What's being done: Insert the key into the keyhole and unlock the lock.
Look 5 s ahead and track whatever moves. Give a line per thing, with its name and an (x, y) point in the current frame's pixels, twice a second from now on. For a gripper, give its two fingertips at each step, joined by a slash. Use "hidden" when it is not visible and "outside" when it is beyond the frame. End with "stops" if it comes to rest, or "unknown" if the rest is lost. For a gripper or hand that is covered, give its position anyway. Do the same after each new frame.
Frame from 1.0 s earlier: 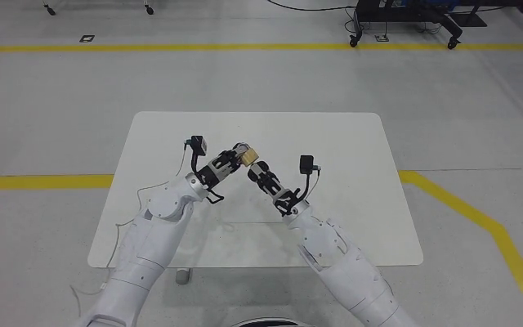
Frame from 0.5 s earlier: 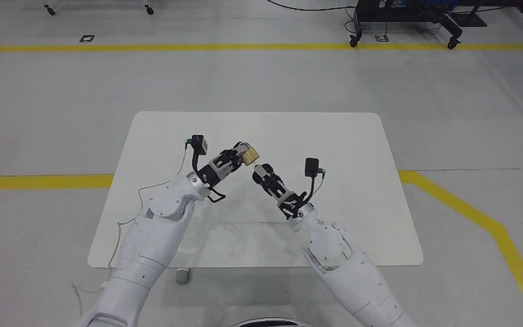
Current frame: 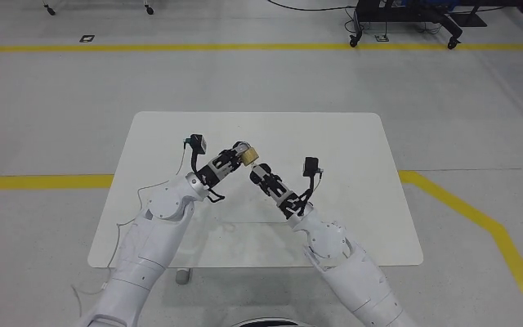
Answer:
robot's left gripper: (250, 145)/(250, 145) (253, 148)/(253, 148) (255, 149)/(255, 149) (252, 146)/(252, 146) (253, 145)/(253, 145) (252, 146)/(252, 146) (253, 149)/(253, 149) (256, 153)/(256, 152) (259, 155)/(259, 155) (251, 143)/(251, 143) (252, 146)/(252, 145)

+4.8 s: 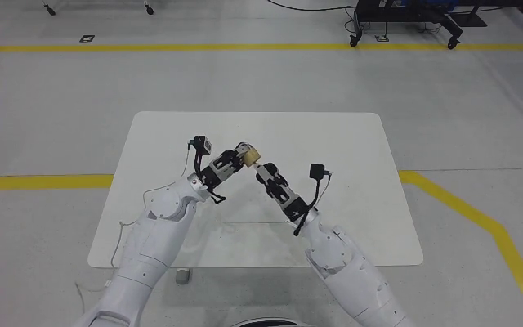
brass padlock: (248, 154) (248, 155) (248, 156) (248, 157) (248, 156) (250, 159) (252, 161) (254, 162) (244, 162) (254, 175) (261, 185)
small silver key: (257, 165) (256, 167) (255, 168) (255, 170) (255, 169) (257, 172) (259, 174) (263, 174) (245, 175) (254, 187) (261, 196)
robot's left gripper: (252, 145)/(252, 145) (253, 147)/(253, 147) (252, 148)/(252, 148) (252, 148)/(252, 148) (252, 147)/(252, 147) (254, 149)/(254, 149) (259, 153)/(259, 153) (256, 151)/(256, 151) (249, 143)/(249, 143) (260, 172)/(260, 172) (250, 174)/(265, 164)
robot's right gripper: (258, 166)/(261, 167) (257, 165)/(257, 165) (256, 167)/(256, 167) (260, 172)/(260, 172) (264, 170)/(260, 174) (258, 167)/(255, 172) (255, 173)/(255, 174) (263, 171)/(262, 172) (285, 160)/(262, 185) (343, 159)/(323, 173) (344, 162)/(323, 175)

